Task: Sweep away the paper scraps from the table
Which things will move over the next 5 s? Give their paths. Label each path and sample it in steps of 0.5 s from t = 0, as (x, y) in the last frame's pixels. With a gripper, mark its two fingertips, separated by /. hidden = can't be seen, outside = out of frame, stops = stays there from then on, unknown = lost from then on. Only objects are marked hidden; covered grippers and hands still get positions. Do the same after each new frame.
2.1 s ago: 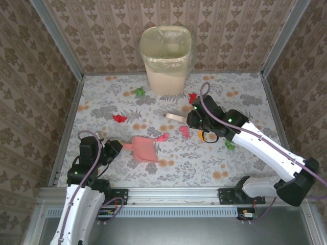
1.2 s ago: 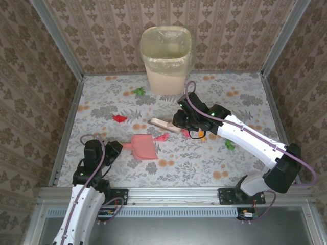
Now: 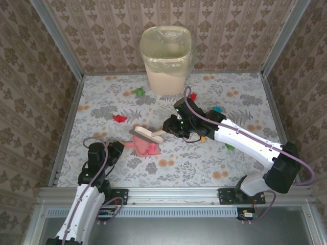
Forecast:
pink dustpan: (144, 144) (145, 141) (146, 138) (146, 135) (147, 130) (148, 126) (148, 125) (148, 120) (147, 109) (151, 84) (150, 51)
beige hand brush: (149, 135) (148, 135) (151, 129) (153, 126) (156, 119) (167, 109) (194, 104) (212, 109) (209, 110) (203, 111) (199, 112)
pink paper scrap: (151, 148) (148, 147) (150, 143) (151, 139) (152, 134) (153, 131) (154, 130) (154, 125) (153, 115) (157, 92) (158, 60)
robot's left gripper: (121, 145)/(122, 144) (123, 143)/(123, 142) (123, 141)/(123, 140) (123, 138)/(123, 137) (123, 134)/(123, 133) (123, 132)/(123, 131) (123, 131)/(123, 130) (123, 131)/(123, 130) (121, 116)/(121, 115) (123, 91)/(123, 90) (122, 59)/(122, 57)
robot's right gripper: (164, 129)/(167, 131) (163, 129)/(166, 130) (167, 125)/(170, 126) (169, 123)/(172, 124) (173, 119)/(176, 120) (180, 115)/(184, 116) (216, 113)/(219, 115) (221, 124)/(225, 124) (216, 125)/(220, 126) (213, 125)/(216, 125) (209, 127)/(213, 126)

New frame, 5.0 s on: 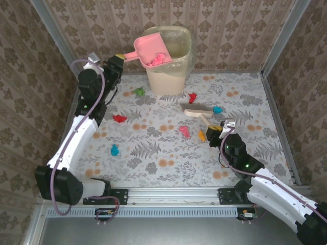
pink dustpan: (150, 51) (155, 45) (159, 38) (159, 40) (153, 52) (146, 65) (144, 80) (147, 101) (151, 117) (155, 118) (156, 119)
robot's left gripper: (122, 58)/(123, 57) (128, 36)/(129, 35) (138, 26)/(140, 25) (144, 27)/(146, 27) (136, 28)/(138, 28) (118, 60)/(119, 59) (120, 92)/(121, 91) (129, 123)/(130, 121) (133, 123)/(134, 122) (138, 124)/(138, 122) (135, 132)/(143, 119)

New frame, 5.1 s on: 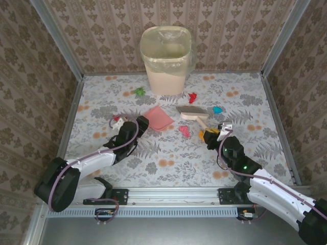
pink dustpan: (156, 119) (157, 119) (160, 120) (164, 120) (164, 120) (163, 120) (164, 121) (164, 122) (164, 122) (164, 122) (153, 115)
robot's left gripper: (135, 132)/(144, 120) (133, 129)/(149, 124) (143, 131)/(159, 130) (153, 134)/(168, 137) (149, 130)/(164, 134) (145, 131)/(159, 134) (152, 135)/(163, 139) (151, 136)/(160, 140) (152, 135)/(160, 138) (154, 135)/(158, 136) (151, 129)/(155, 130)

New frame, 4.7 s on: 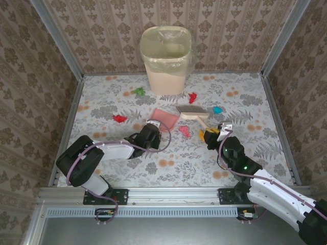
pink dustpan: (163, 121) (146, 111) (116, 109) (88, 111) (82, 118) (83, 121) (93, 120) (116, 125) (139, 129) (155, 136) (158, 139)
beige hand brush: (195, 114) (197, 112) (171, 119) (139, 131) (117, 148) (133, 144) (162, 124) (172, 114) (183, 105) (185, 103) (178, 111)
blue paper scrap: hidden hidden hidden (114, 150) hidden hidden hidden hidden hidden (165, 124) (165, 124)
robot's left gripper: (154, 134)/(157, 136) (142, 127)/(146, 127) (109, 132)/(113, 131) (91, 135)/(95, 133) (89, 141)/(94, 139) (89, 144)/(93, 141) (96, 141)/(100, 139) (110, 136)/(114, 135) (130, 138)/(134, 138) (143, 151)/(147, 152) (146, 152)/(150, 153)
robot's right gripper: (206, 129)/(210, 129) (209, 128)/(212, 127) (202, 127)/(205, 126) (156, 139)/(158, 135) (129, 151)/(131, 147) (149, 148)/(150, 144) (172, 131)/(174, 128) (176, 122)/(179, 120) (202, 106)/(206, 107) (199, 104)/(204, 104) (186, 113)/(190, 112)

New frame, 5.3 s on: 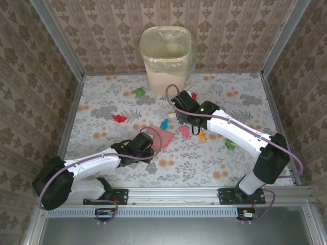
pink dustpan: (159, 138) (157, 137) (157, 135) (156, 135) (155, 134) (155, 125) (157, 102) (162, 74) (169, 55) (176, 36) (177, 30)
beige hand brush: (176, 116) (171, 120) (170, 120) (171, 117) (196, 109) (211, 108) (211, 109) (210, 111) (208, 110) (206, 109) (205, 109)
blue paper scrap: (165, 124) (161, 126) (156, 130) (152, 134) (151, 133) (149, 127) (149, 107) (150, 87) hidden hidden hidden
robot's left gripper: (147, 152)/(150, 153) (145, 150)/(149, 151) (145, 150)/(149, 151) (144, 149)/(148, 150) (144, 149)/(148, 150) (142, 144)/(146, 145) (145, 126)/(149, 127) (150, 90)/(154, 91) (164, 56)/(168, 55) (169, 49)/(171, 45) (172, 48)/(173, 45)
robot's right gripper: (183, 113)/(187, 112) (179, 117)/(183, 115) (176, 125)/(179, 122) (180, 120)/(184, 118) (204, 120)/(208, 120) (216, 121)/(220, 122) (214, 122)/(218, 122) (211, 124)/(215, 124) stops

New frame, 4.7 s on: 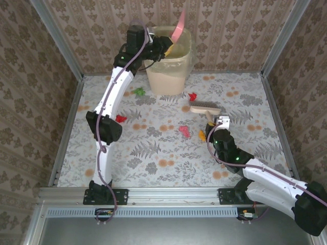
pink dustpan: (178, 28) (177, 29) (178, 26) (171, 38) (148, 67) (126, 97) (111, 117) (107, 120) (103, 123) stops
beige hand brush: (205, 109) (205, 109) (205, 109) (201, 110) (191, 111) (181, 113) (166, 109) (142, 98) (124, 89) (132, 95) (136, 101)
robot's left gripper: (171, 47)/(173, 44) (173, 51)/(174, 47) (174, 43)/(175, 39) (176, 47)/(177, 44) (152, 79)/(155, 77) (117, 120)/(121, 119) (109, 141)/(113, 140) (106, 144)/(110, 143) stops
robot's right gripper: (210, 123)/(214, 123) (210, 123)/(214, 123) (210, 123)/(214, 123) (210, 123)/(214, 123) (210, 122)/(214, 122) (203, 124)/(207, 123) (174, 118)/(177, 117) (141, 98)/(145, 97) (131, 91)/(134, 90) (137, 97)/(141, 96) (148, 108)/(151, 107)

